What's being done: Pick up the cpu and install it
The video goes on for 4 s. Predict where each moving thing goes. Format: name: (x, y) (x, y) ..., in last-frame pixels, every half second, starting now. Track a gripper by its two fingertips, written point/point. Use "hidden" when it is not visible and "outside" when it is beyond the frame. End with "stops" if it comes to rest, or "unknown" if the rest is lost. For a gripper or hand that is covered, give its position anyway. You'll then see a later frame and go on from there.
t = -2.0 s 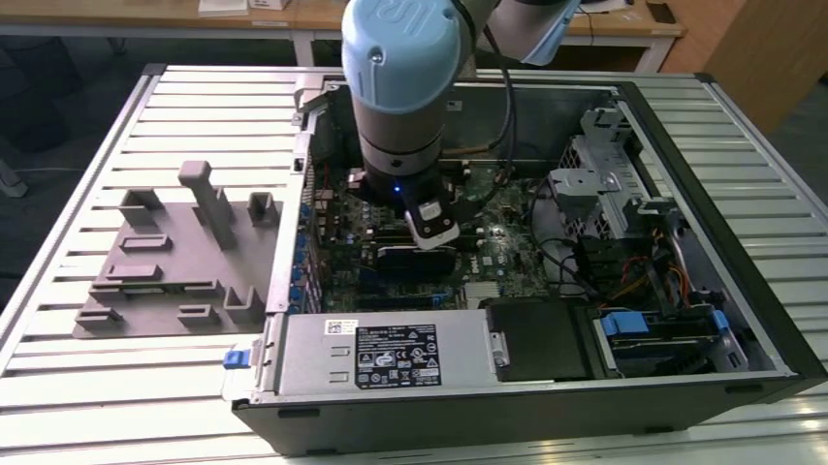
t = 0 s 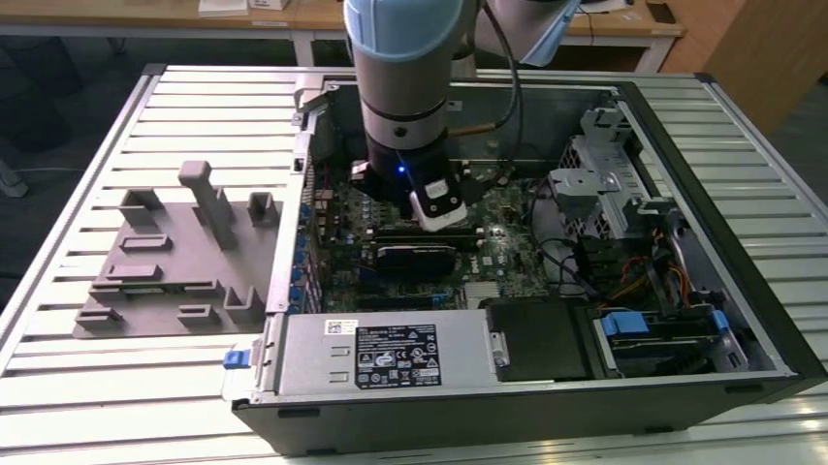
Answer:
gripper: (408, 213)/(407, 213) (410, 212)/(409, 212) (413, 210)/(412, 210) (416, 208)/(415, 208) (420, 206)/(420, 206) (426, 203)/(425, 203) (430, 199)/(430, 199) (431, 194)/(431, 194) (436, 195)/(436, 195)

